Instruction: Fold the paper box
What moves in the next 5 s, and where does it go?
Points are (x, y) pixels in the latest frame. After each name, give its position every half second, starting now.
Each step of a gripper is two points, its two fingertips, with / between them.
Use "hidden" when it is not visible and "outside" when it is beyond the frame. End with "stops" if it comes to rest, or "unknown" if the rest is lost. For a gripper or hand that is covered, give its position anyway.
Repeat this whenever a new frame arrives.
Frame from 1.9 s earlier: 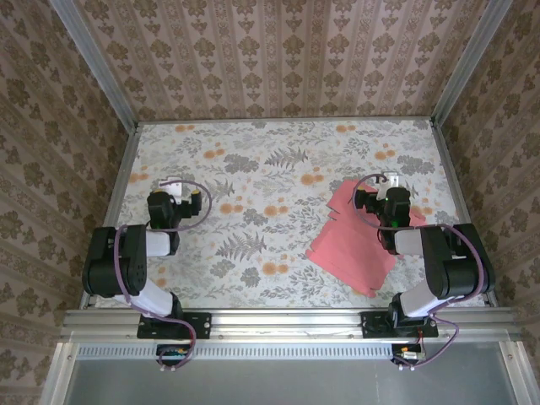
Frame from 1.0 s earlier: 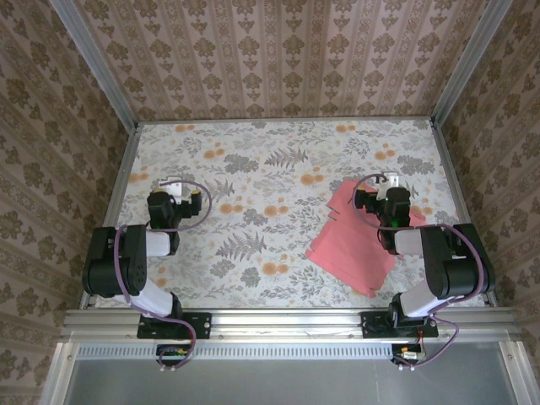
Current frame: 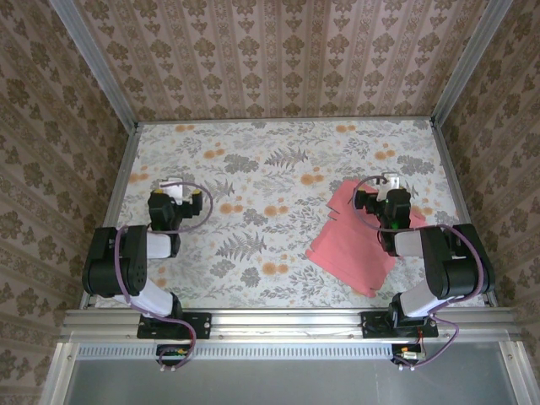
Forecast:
pink paper box: (364, 237) (364, 237) (364, 237) (357, 237) (331, 237) (304, 237) (291, 237) stops
robot's left gripper: (166, 190)/(195, 191) (169, 178)/(200, 180) (210, 195)/(239, 197) (218, 208)/(244, 207) (210, 212)/(235, 206) (211, 210)/(236, 205) (226, 198)/(250, 195) (251, 193)/(269, 195) (252, 200)/(269, 203) (251, 202)/(269, 205) (257, 203)/(270, 205)
robot's right gripper: (360, 187)/(389, 187) (365, 177)/(395, 178) (363, 200)/(389, 211) (343, 225)/(368, 237) (287, 224)/(312, 227) (287, 221)/(311, 221) (308, 215)/(333, 220) (315, 221)/(338, 231) stops

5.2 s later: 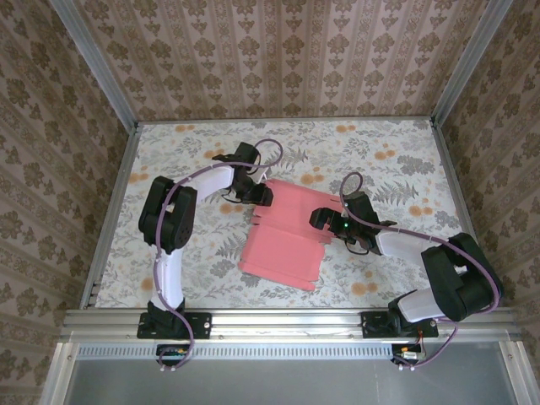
pink paper box: (289, 234) (264, 228) (238, 221) (228, 218) (242, 222) (256, 226) (258, 227) stops
robot's left gripper: (261, 203)/(269, 204) (261, 203)/(263, 203) (236, 188)/(239, 188) (190, 181)/(193, 181) (261, 181)/(267, 183) (293, 181)/(307, 184) (234, 183)/(247, 180) (200, 197)/(213, 191) (200, 199)/(214, 193) (201, 196)/(217, 190) (210, 191)/(223, 186)
robot's right gripper: (313, 220)/(335, 230) (312, 219)/(334, 229) (319, 218)/(342, 224) (331, 222)/(355, 226) (339, 228)/(365, 232) (339, 228)/(363, 233) (307, 234)/(333, 236) (257, 242)/(283, 239) (250, 249)/(276, 247) (253, 253)/(279, 252) (268, 253)/(293, 252)

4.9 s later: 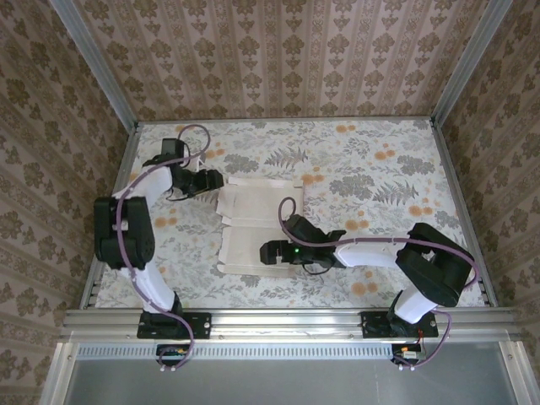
pink paper box: (261, 226) (267, 222) (267, 222) (268, 222) (272, 220) (282, 220) (288, 222) (289, 226) (288, 229) (287, 234) (285, 238)
robot's left gripper: (208, 190)/(222, 185) (221, 189)/(232, 185) (225, 188)/(232, 186) (231, 187)/(233, 187) (236, 182)/(236, 182) (244, 184)/(245, 184) (247, 191)/(249, 191) (247, 196)/(248, 197) (251, 204)/(252, 205) (252, 212)/(253, 212) (250, 217)/(251, 217)
robot's right gripper: (264, 255)/(290, 254) (275, 251)/(299, 249) (275, 252)/(299, 248) (275, 252)/(299, 248) (277, 233)/(301, 229) (282, 229)/(300, 225) (287, 259)/(289, 259) (290, 267)/(290, 267) (286, 266)/(287, 266) (283, 267)/(283, 267) (282, 266)/(282, 266)

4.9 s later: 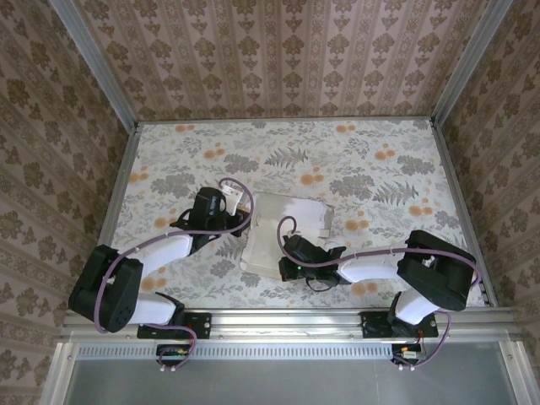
pink paper box: (285, 237) (286, 239) (286, 241) (288, 242) (292, 244) (295, 247) (296, 248) stops
robot's left gripper: (250, 216)/(251, 216) (251, 218)/(252, 218) (252, 218)/(253, 218) (256, 220)/(257, 220) (259, 220)/(260, 221) (264, 220)/(265, 221) (266, 220)/(267, 221) (267, 220)/(269, 221) (257, 214)/(265, 220) (247, 216)/(257, 223) (255, 217)/(264, 224)
robot's right gripper: (282, 266)/(283, 266) (279, 264)/(280, 264) (278, 217)/(283, 216) (285, 172)/(292, 171) (275, 187)/(283, 186) (271, 197)/(280, 195) (268, 201)/(277, 199) stops

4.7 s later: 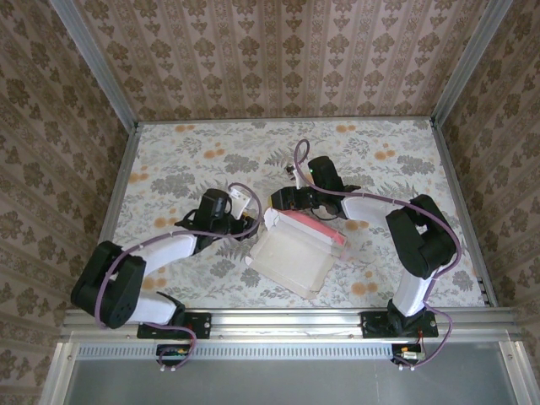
pink paper box: (297, 251) (297, 251) (298, 251) (298, 250) (298, 250) (298, 248) (297, 244) (295, 238) stops
robot's left gripper: (247, 216)/(257, 222) (258, 215)/(268, 223) (268, 215)/(277, 223) (273, 210)/(280, 216) (277, 207)/(281, 211) (276, 203)/(280, 206) (277, 199)/(281, 202) (263, 208)/(267, 210) (261, 210)/(268, 215) (259, 231)/(270, 238) (265, 246)/(285, 265)
robot's right gripper: (268, 202)/(276, 201) (269, 201)/(277, 201) (271, 200)/(276, 200) (272, 200)/(277, 200) (273, 198)/(278, 199) (275, 196)/(280, 197) (278, 192)/(287, 195) (282, 181)/(292, 183) (321, 201)/(334, 200) (341, 228)/(354, 229) (340, 229)/(350, 230)

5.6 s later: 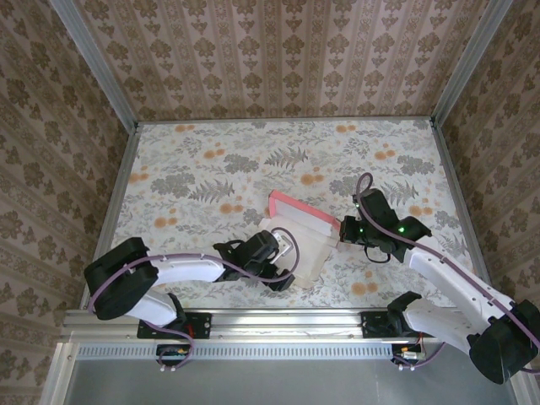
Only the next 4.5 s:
pink paper box: (295, 238) (294, 238) (292, 237) (291, 233) (292, 230) (292, 230) (292, 229) (290, 231) (285, 234) (269, 240)
robot's left gripper: (269, 257)/(289, 277) (280, 260)/(301, 279) (280, 260)/(301, 279) (283, 259)/(305, 278) (284, 258)/(306, 278) (285, 258)/(306, 278) (286, 258)/(307, 277) (286, 259)/(307, 278) (281, 228)/(306, 245) (231, 209)/(257, 211)
robot's right gripper: (343, 230)/(344, 230) (337, 226)/(337, 226) (327, 217)/(328, 217) (329, 205)/(329, 205) (327, 203)/(328, 203) (328, 195)/(329, 195) (324, 198)/(324, 198) (323, 208)/(324, 208) (312, 204)/(313, 204) (284, 201)/(285, 201)

